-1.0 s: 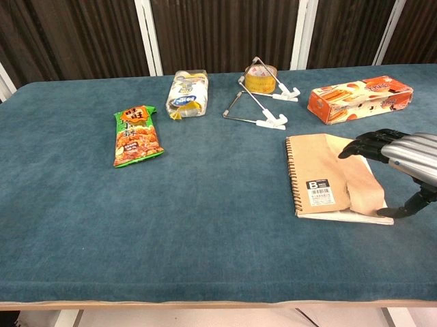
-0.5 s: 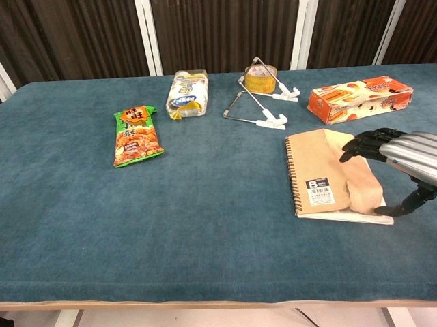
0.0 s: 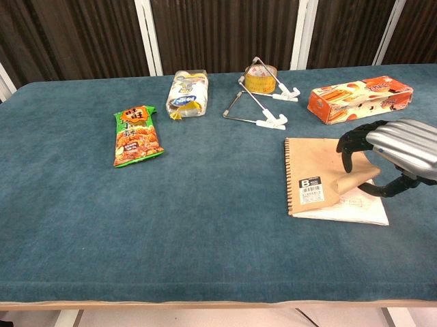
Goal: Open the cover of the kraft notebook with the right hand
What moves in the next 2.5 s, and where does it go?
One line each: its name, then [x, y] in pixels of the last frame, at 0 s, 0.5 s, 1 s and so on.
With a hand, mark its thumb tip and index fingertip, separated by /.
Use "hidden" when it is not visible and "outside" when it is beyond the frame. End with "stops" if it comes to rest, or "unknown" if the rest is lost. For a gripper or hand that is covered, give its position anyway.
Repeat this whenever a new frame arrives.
kraft spiral notebook: [333, 180] [313, 174] [304, 171] [293, 170] [280, 170] [274, 170]
right robot hand: [358, 186]/[349, 172] [322, 155]/[313, 143] [293, 143]/[263, 104] [267, 140]/[238, 89] [251, 139]/[230, 86] [258, 135]/[237, 77]

